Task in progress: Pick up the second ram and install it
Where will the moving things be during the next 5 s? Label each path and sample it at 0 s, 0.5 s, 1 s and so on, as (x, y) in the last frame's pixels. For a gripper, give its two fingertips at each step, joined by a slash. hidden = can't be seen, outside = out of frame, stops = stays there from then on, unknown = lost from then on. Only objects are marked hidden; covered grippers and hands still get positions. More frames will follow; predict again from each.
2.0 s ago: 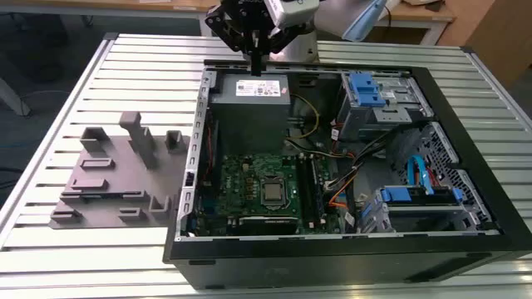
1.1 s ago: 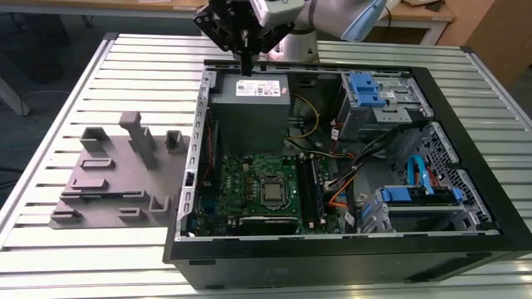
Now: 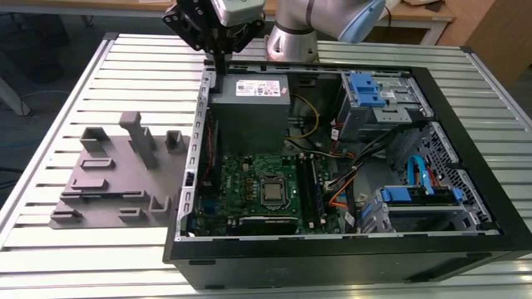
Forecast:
gripper: (225, 72)/(225, 72) (218, 72)/(218, 72) (213, 72)/(213, 72) (208, 72)/(208, 72) (201, 72)/(201, 72) (194, 72)/(194, 72) (187, 72)/(187, 72) (180, 71)/(180, 71) (173, 71)/(173, 71) (167, 72)/(167, 72) (161, 72)/(161, 72)

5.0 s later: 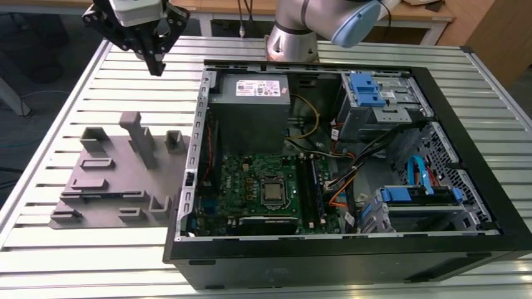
gripper: (161, 72)/(161, 72) (155, 73)/(155, 73) (150, 73)/(150, 73) (146, 74)/(146, 74) (141, 76)/(141, 76) (136, 79)/(136, 79) (132, 82)/(132, 82) (129, 84)/(129, 84) (126, 86)/(126, 86) (123, 89)/(123, 89) (121, 93)/(121, 93)

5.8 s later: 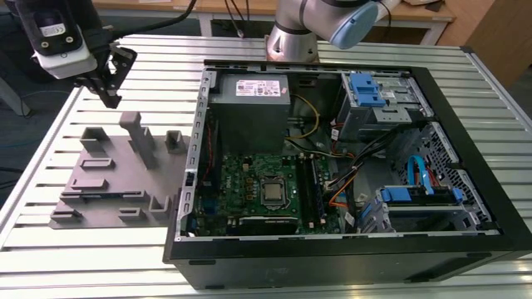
gripper: (116, 103)/(116, 103) (110, 110)/(110, 110) (104, 118)/(104, 118) (101, 127)/(101, 127) (100, 133)/(100, 133) (99, 138)/(99, 138) (99, 143)/(99, 143) (99, 146)/(99, 146) (100, 150)/(100, 150) (101, 153)/(101, 153) (102, 156)/(102, 156)

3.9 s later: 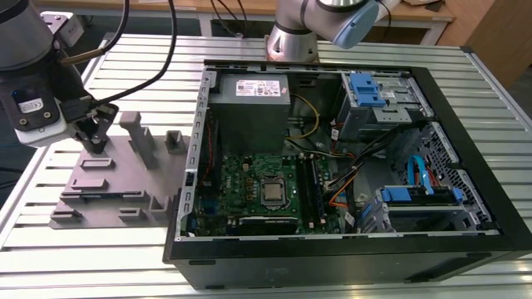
gripper: (100, 149)/(100, 149) (101, 152)/(101, 152) (102, 155)/(102, 155) (103, 159)/(103, 159) (104, 163)/(104, 163) (105, 166)/(105, 166) (107, 170)/(107, 170) (108, 173)/(108, 173) (110, 177)/(110, 177) (111, 181)/(111, 181) (113, 184)/(113, 184)

